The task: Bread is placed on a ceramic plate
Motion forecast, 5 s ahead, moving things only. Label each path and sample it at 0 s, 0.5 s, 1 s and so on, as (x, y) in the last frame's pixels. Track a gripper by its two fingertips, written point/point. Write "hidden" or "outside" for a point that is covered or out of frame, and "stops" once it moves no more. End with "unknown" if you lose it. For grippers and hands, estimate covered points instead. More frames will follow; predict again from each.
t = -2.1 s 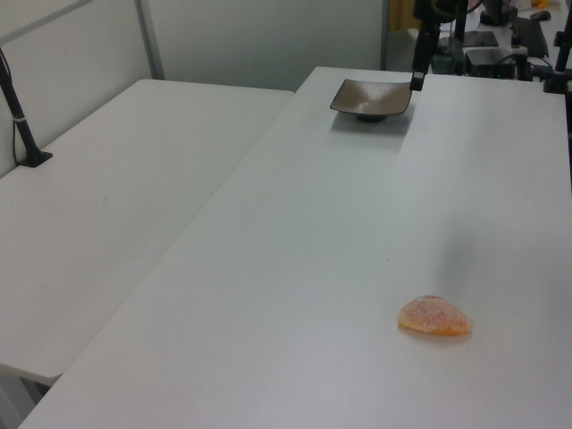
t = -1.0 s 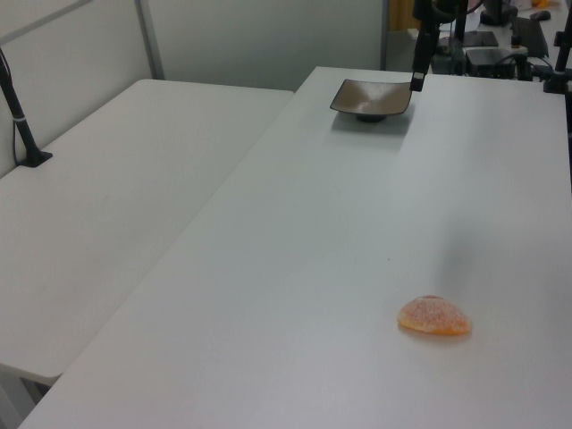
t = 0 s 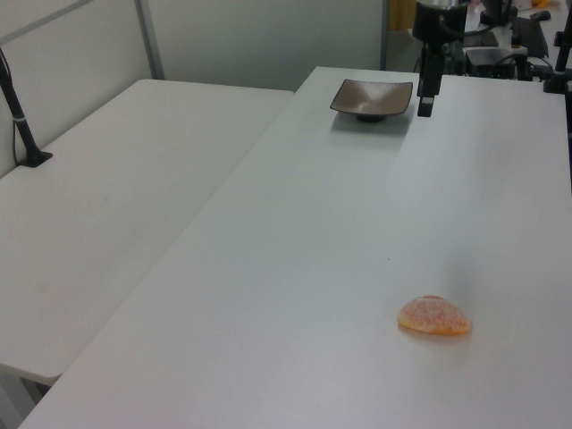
sugar-dusted bread roll: (434, 316) (434, 316) (434, 316) (434, 316) (434, 316) (434, 316) (434, 316) (433, 312) (428, 296) (414, 221) (407, 135)
gripper: (422, 97)/(423, 116) (430, 126)/(436, 148) (449, 186)/(462, 212) (449, 237)/(465, 267) (450, 276)/(465, 308) (444, 295)/(457, 328) (437, 302)/(449, 335) (439, 313)/(444, 329) (435, 304)/(437, 311) (420, 229)/(421, 235) (411, 133)/(411, 137)

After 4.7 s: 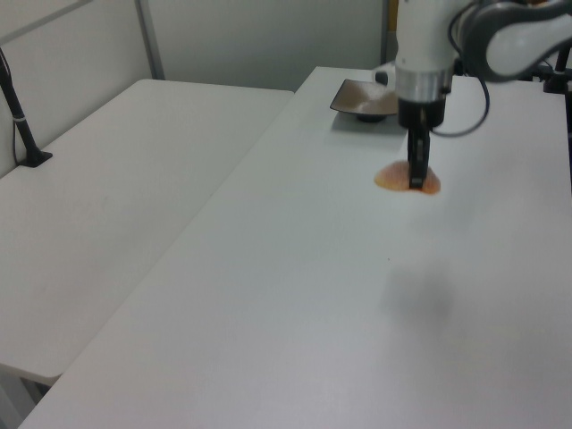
sugar-dusted bread roll: (408, 178) (407, 105) (416, 74) (389, 72) (374, 72) (368, 80) (368, 93) (368, 98) stops
gripper: (415, 185)/(416, 190) (411, 109)/(412, 113) (422, 80)/(423, 84) (396, 77)/(395, 81) (380, 71)/(378, 75) (370, 83)/(369, 88) (372, 93)/(371, 100) (375, 90)/(371, 109) (374, 71)/(368, 93) (386, 42)/(376, 60) (426, 26)/(407, 36)

